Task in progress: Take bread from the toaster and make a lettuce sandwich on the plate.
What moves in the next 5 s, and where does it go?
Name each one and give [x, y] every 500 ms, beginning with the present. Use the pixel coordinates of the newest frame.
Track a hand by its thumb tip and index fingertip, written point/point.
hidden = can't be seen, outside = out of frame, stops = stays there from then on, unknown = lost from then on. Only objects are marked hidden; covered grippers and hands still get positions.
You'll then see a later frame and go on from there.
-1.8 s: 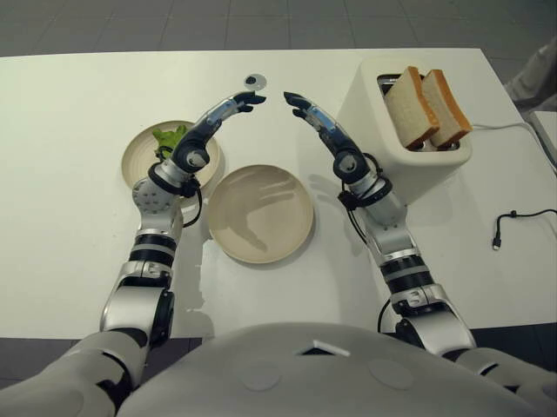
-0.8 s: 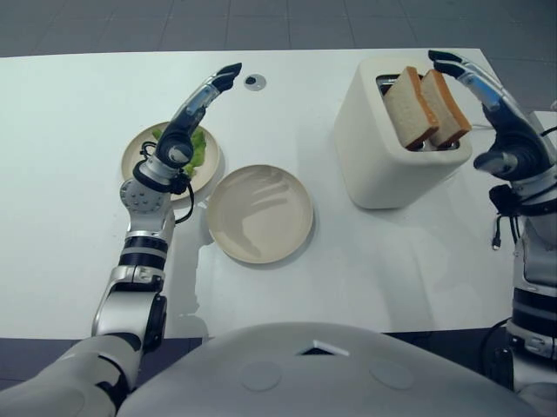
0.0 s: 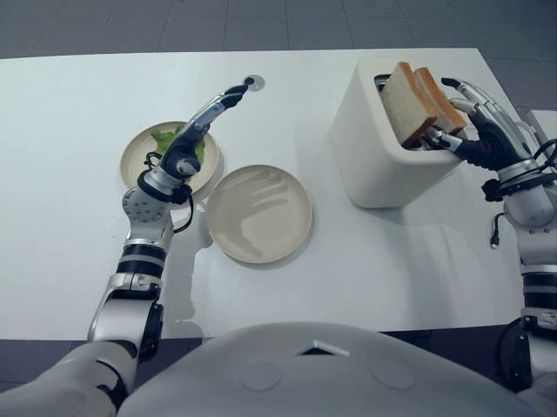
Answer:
white bread slice: [433, 107] [477, 66] [450, 59] [329, 147] [262, 217] stops
white bread slice: [406, 107] [415, 110] [419, 111] stops
green lettuce leaf: [179, 156] [179, 156] [179, 156] [179, 151] [192, 153] [227, 172] [262, 191] [267, 196] stops
round beige plate: [171, 161] [171, 161] [171, 161] [169, 156] [168, 152] stops
left robot hand: [189, 169]/[248, 86] [183, 151]/[202, 85] [181, 150]/[171, 103] [181, 159]/[175, 130] [191, 165]/[195, 147] [223, 183]/[229, 166] [256, 201]/[262, 185] [255, 213]/[269, 192] [245, 221]/[273, 177] [238, 209]/[266, 159] [235, 201]/[264, 145]
right robot hand: [429, 131]/[442, 81] [506, 84]/[513, 49] [496, 69]/[503, 38] [359, 141]/[364, 113] [290, 200]/[281, 173] [318, 195]/[287, 151] [347, 190]/[294, 129] [356, 188]/[299, 126] [365, 188]/[307, 123] [420, 146]/[401, 81] [436, 134]/[446, 84]

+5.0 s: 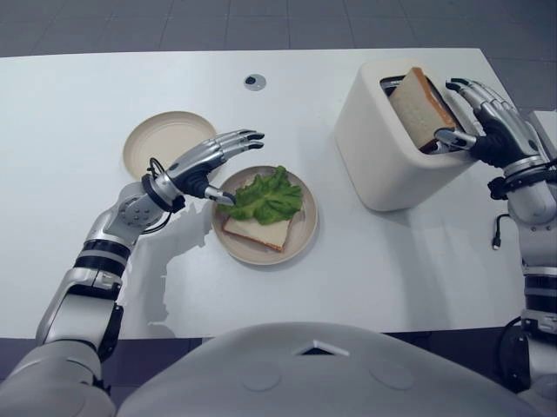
white bread slice: [261, 215] [261, 215] [261, 215] [261, 215] [262, 214] [263, 212] [264, 210] [271, 207] [276, 202] [275, 200] [287, 173]
white bread slice: [419, 111] [414, 110] [417, 101] [428, 77] [406, 80] [342, 134] [278, 187] [272, 199] [281, 193] [282, 189] [292, 166]
green lettuce leaf: [264, 198] [264, 198] [264, 198] [264, 198] [264, 197] [266, 195] [268, 192] [275, 190] [282, 184] [281, 182] [295, 161]
round beige plate: [265, 215] [265, 215] [265, 215] [265, 215] [265, 215] [266, 213] [267, 211] [274, 208] [280, 202] [280, 199] [292, 171]
left robot hand: [235, 201]/[264, 145] [235, 201]/[264, 145] [235, 199]/[264, 144] [230, 191]/[257, 135] [222, 194]/[253, 136] [220, 222]/[263, 167] [219, 250]/[274, 198] [234, 257]/[284, 210] [253, 251]/[292, 206] [230, 287]/[244, 277] [256, 239]/[264, 235]
right robot hand: [436, 134]/[446, 84] [413, 137]/[430, 89] [414, 120]/[434, 81] [448, 74]/[469, 46] [436, 67]/[462, 38] [363, 118]/[384, 96] [290, 170]/[307, 154] [326, 150]/[318, 112] [364, 135]/[323, 76] [344, 254]/[326, 240] [314, 244]/[305, 239]

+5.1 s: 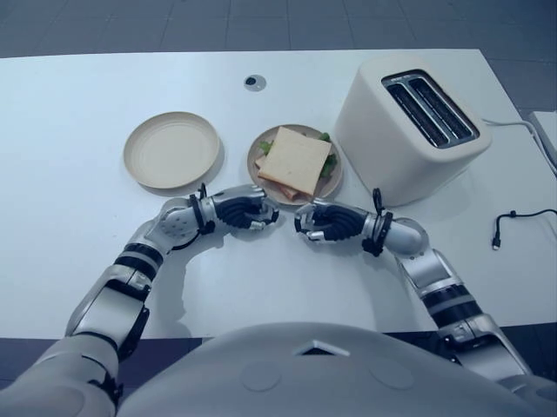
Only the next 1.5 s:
white bread slice: [290, 167] [286, 149] [284, 139] [284, 139]
white bread slice: [295, 161] [291, 144] [288, 134] [288, 134]
green lettuce leaf: [298, 155] [295, 139] [292, 129] [292, 129]
round beige plate: [295, 164] [291, 147] [288, 137] [288, 137]
left robot hand: [264, 225]/[272, 220] [229, 187]/[268, 137] [211, 161]/[267, 79] [213, 155]/[270, 67]
right robot hand: [308, 235]/[298, 228] [355, 172]/[315, 133] [388, 131]/[326, 71] [394, 126]/[326, 65]

